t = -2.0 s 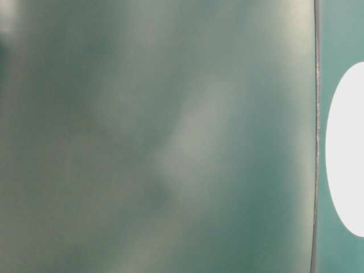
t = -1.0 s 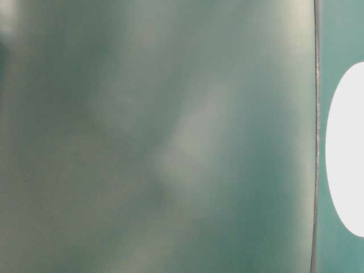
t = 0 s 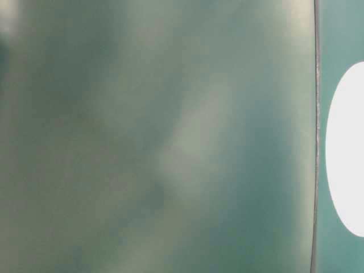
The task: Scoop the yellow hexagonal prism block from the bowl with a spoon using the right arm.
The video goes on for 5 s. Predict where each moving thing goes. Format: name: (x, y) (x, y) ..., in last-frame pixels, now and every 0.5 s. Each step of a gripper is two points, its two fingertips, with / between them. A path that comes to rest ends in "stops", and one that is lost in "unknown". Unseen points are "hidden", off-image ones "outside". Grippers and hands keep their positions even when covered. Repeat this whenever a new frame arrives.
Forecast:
red plastic spoon: hidden hidden hidden hidden hidden hidden (357, 26) (316, 34) (296, 55) (310, 71) (330, 77)
robot's right gripper: outside outside outside outside outside outside outside outside (269, 35)/(267, 44) (295, 75)/(293, 81) (314, 71)/(311, 78)

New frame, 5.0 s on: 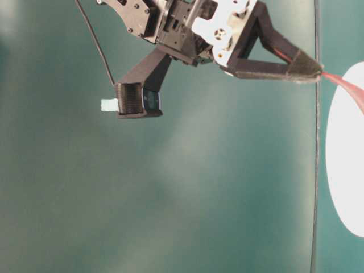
red plastic spoon: (331, 77) (336, 75) (342, 73) (347, 71) (353, 74) (354, 80) (352, 90) (341, 107) (317, 133) (307, 127) (317, 103)
robot's right gripper: (316, 70)/(313, 76) (324, 70)/(319, 78) (336, 59)/(331, 68) (339, 61)/(334, 69) (346, 62)/(341, 71) (357, 74)/(351, 81) outside/(356, 98) (357, 123)/(348, 124) (322, 149)/(313, 149) (288, 126)/(282, 130) (299, 101)/(294, 107)

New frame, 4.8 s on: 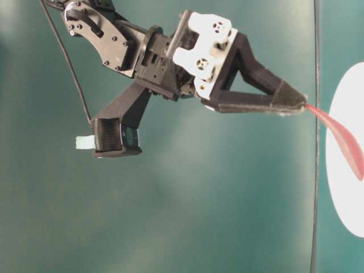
red plastic spoon: (314, 110) (323, 90) (343, 73) (351, 79) (357, 92) (355, 111) (347, 124) (338, 136) (329, 149) (297, 152) (257, 157)
yellow hexagonal prism block: hidden hidden hidden hidden hidden hidden hidden hidden (360, 209) (322, 210) (270, 211)
robot's right gripper: (298, 106)/(292, 113) (312, 83)/(306, 86) (335, 71)/(327, 74) (346, 74)/(336, 77) (351, 94)/(341, 95) (347, 117)/(336, 116) (339, 137)/(328, 134) (331, 151)/(321, 146) (314, 155)/(306, 150) (278, 155)/(274, 150) (242, 155)/(240, 149)

